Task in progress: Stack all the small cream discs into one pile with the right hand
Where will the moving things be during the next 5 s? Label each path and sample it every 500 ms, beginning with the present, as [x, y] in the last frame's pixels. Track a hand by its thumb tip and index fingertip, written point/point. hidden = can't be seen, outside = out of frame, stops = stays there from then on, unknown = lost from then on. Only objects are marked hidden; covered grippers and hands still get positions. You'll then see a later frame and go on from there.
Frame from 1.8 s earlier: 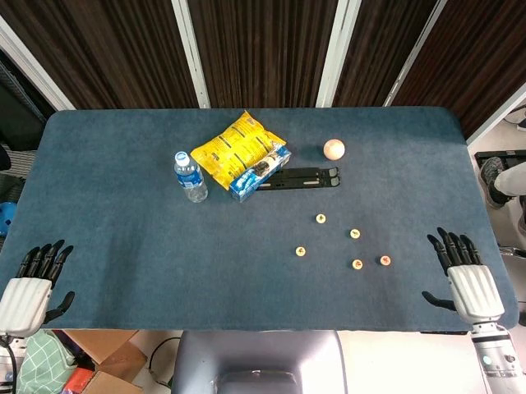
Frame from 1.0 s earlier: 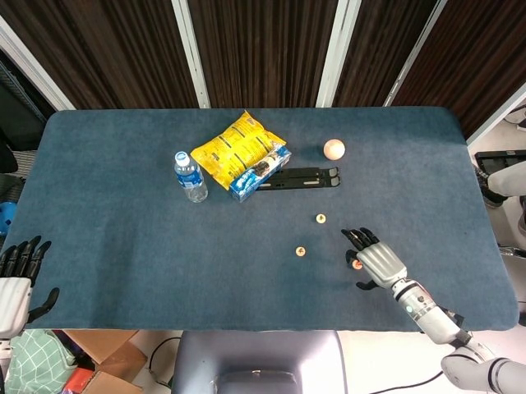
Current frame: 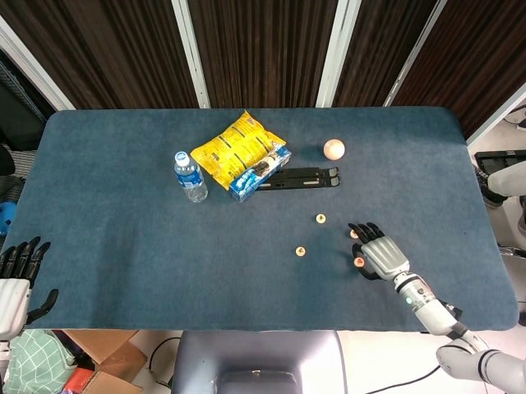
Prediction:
small cream disc: [359, 262] [336, 236] [298, 248] stops
small cream disc: [355, 234] hidden [355, 234] [355, 234] [355, 234] [355, 234] [355, 234] [355, 234] [354, 233] [324, 236] [293, 237]
right hand: [360, 268]/[355, 255] [337, 241]/[334, 229] [298, 254]/[294, 242] [301, 255]/[296, 244] [304, 256]/[297, 242] [320, 250]/[307, 222] [358, 247]/[351, 226] [357, 241]/[355, 227] [354, 238]/[351, 227] [324, 242]/[321, 230] [293, 244]/[290, 231]

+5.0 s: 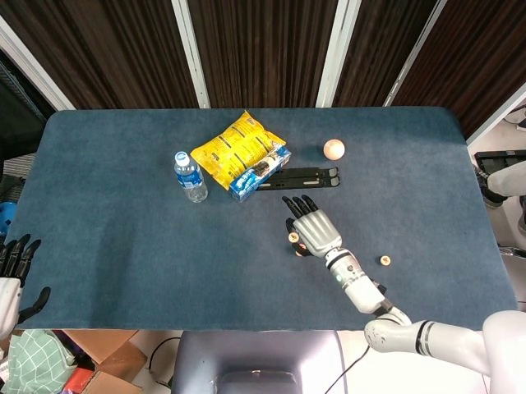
small cream disc: [293, 237] [298, 243] [301, 247] stops
right hand: [293, 244]/[290, 231] [299, 249]/[295, 238] [302, 252]/[298, 241] [305, 251]/[299, 238] [309, 252]/[300, 237] [309, 257]/[299, 241] [309, 260]/[299, 243] [314, 258]/[302, 238] [352, 271]/[339, 247] [380, 274]/[373, 255] [387, 270]/[381, 256]

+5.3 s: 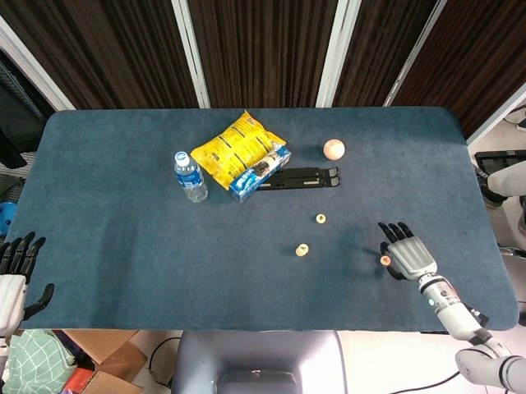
small cream disc: [385, 260] [385, 262] [366, 248] [309, 241] [305, 246] stops
right hand: [388, 268]/[383, 254] [387, 268]/[383, 255] [367, 254]/[365, 241] [311, 248]/[308, 235] [308, 252]/[304, 240] [307, 253]/[302, 240] [321, 237]/[315, 219] [326, 226]/[322, 208] [322, 226]/[320, 212] [321, 226]/[319, 214] [316, 229]/[315, 218]

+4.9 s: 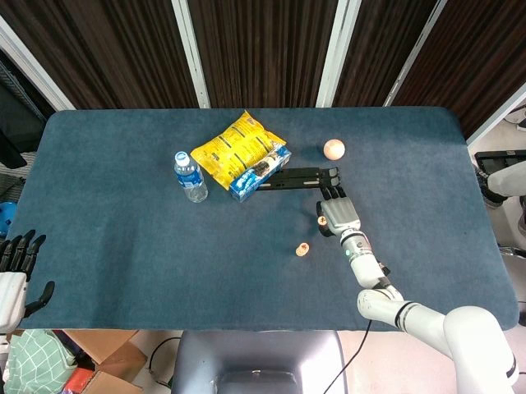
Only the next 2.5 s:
small cream disc: [322, 221] [300, 233] [307, 245] stops
right hand: [321, 227]/[320, 215] [298, 240]/[296, 227] [307, 251]/[302, 240] [304, 254]/[300, 243] [303, 254]/[290, 228] [381, 271]/[381, 222]

